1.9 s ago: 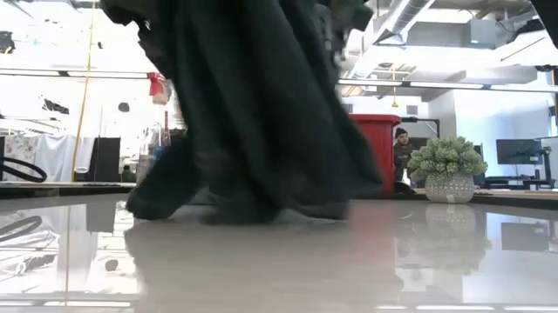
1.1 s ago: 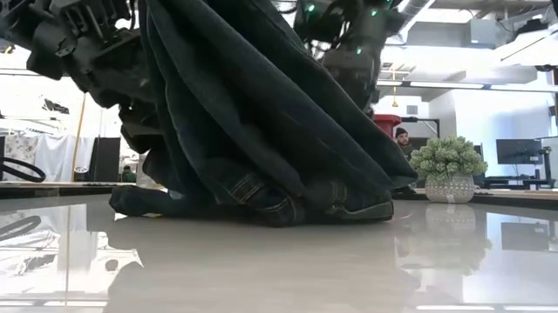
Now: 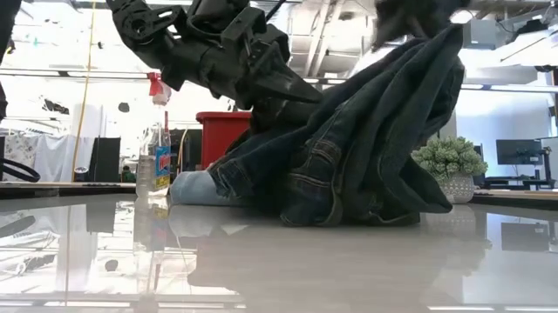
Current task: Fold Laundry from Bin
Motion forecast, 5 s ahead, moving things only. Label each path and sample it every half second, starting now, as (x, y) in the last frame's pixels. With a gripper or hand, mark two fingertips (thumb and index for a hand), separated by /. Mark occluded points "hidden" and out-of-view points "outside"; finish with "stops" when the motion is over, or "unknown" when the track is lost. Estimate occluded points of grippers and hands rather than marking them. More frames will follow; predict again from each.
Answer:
dark blue jeans: (356, 144) (356, 144) (353, 146) (353, 103) (305, 63) (281, 108) (269, 142) (264, 148) (264, 148) (264, 148) (261, 151)
robot's left gripper: (319, 117)/(319, 98) (317, 123)/(320, 105) (316, 127)/(318, 108) (299, 90)/(296, 66) (248, 12)/outside (217, 31)/(215, 6) (157, 38)/(154, 9) (149, 46)/(146, 23) (224, 49)/(228, 31) (294, 109)/(304, 102) (256, 146)/(265, 143)
robot's right gripper: (368, 46)/(391, 77) (343, 40)/(364, 89) (327, 63)/(348, 108) (334, 28)/(338, 41) outside (296, 66)/(296, 64) (267, 145)/(265, 140) (308, 84)/(298, 100) (292, 44)/(296, 71) (323, 101)/(321, 107) (329, 146)/(329, 146)

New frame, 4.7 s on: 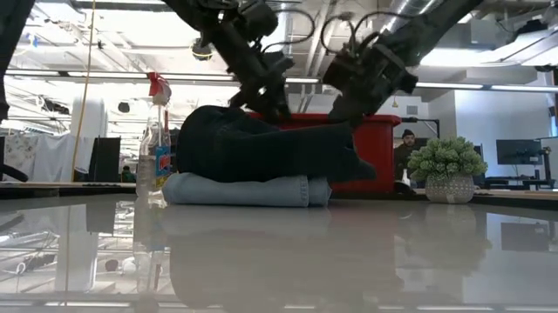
blue striped shirt: hidden hidden hidden hidden hidden hidden hidden hidden hidden (310, 117) (346, 85)
hand on the right: outside outside outside outside (394, 18)/(410, 58) outside (462, 39)/(488, 83) (395, 128)/(421, 120) (381, 132)/(410, 117) outside outside
robot's left gripper: (280, 121)/(289, 116) (249, 156)/(258, 154) (250, 126)/(257, 125) (245, 81)/(253, 76) (245, 81)/(254, 75) (244, 83)/(253, 77) (244, 83)/(253, 77) (241, 86)/(250, 80) (239, 88)/(249, 81) (237, 89)/(247, 83) (251, 69)/(258, 65)
robot's right gripper: (326, 112)/(326, 112) (334, 168)/(334, 168) (332, 91)/(332, 91) (303, 52)/(303, 52) (296, 122)/(298, 125) (307, 169)/(318, 172) (329, 178)/(340, 180) (283, 174)/(293, 171) (289, 176)/(291, 175) (297, 113)/(297, 113) outside

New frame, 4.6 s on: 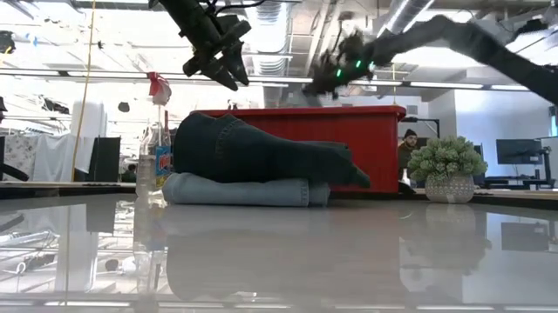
blue striped shirt: (310, 117) (359, 74) (395, 63) (413, 101) (432, 139) (438, 152) (440, 161) (440, 168) (429, 173) (372, 170) (316, 168)
robot's left gripper: (237, 89)/(246, 84) (253, 65)/(259, 61) (262, 52)/(262, 46) outside outside outside outside (450, 14)/outside (441, 58)/(493, 29) (385, 15)/(385, 14) outside
robot's right gripper: (301, 88)/(301, 89) outside outside outside outside outside outside outside outside outside outside

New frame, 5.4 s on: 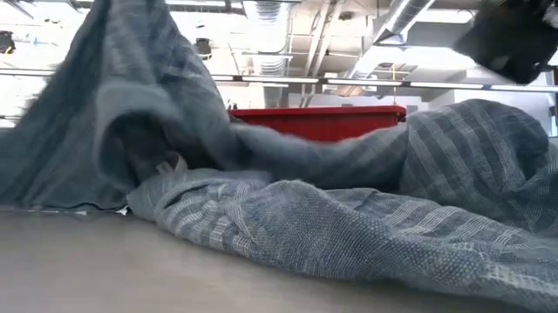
blue striped shirt: (270, 165) (253, 178) (248, 178) (288, 152) (327, 126) (366, 100) (367, 117) (265, 136) (260, 100) (287, 100) (283, 125)
robot's left gripper: outside (107, 1)/(107, 1) (108, 2)/(108, 2) (119, 2)/(119, 2) outside outside outside outside outside outside (68, 8)/(66, 1)
robot's right gripper: outside/(470, 17) outside/(365, 132) (219, 122)/(304, 219) (329, 205)/(332, 208) outside outside outside outside outside outside outside

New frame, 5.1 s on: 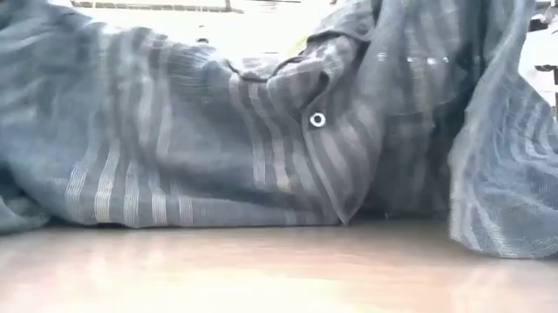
blue striped shirt: (283, 130) (318, 161) (318, 165) (318, 170) (318, 170) (324, 159) (280, 136) (206, 118) (198, 125) (193, 122) (227, 104)
robot's left gripper: (10, 3)/outside outside outside outside outside outside outside outside outside outside outside
robot's right gripper: outside outside outside outside outside outside outside (430, 66)/(407, 75) (441, 174)/(411, 170) (433, 225)/(409, 222) (458, 107)/(458, 107)

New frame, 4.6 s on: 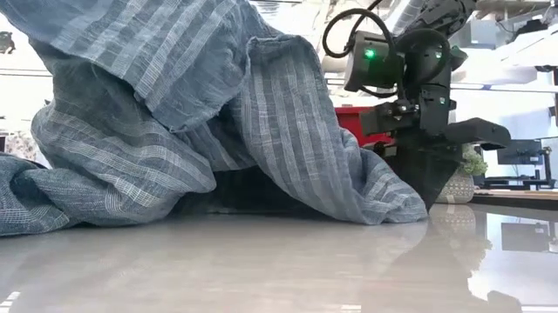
blue striped shirt: (192, 122) (235, 100) (279, 78) (279, 88) (279, 99) (279, 109) (273, 136) (267, 163) (262, 184) stops
robot's right gripper: (434, 230)/(420, 228) (468, 49)/(468, 49) outside outside outside outside outside (510, 125)/(511, 127) (541, 56)/(531, 88) (551, 117)/(524, 133) (556, 188)/(520, 186)

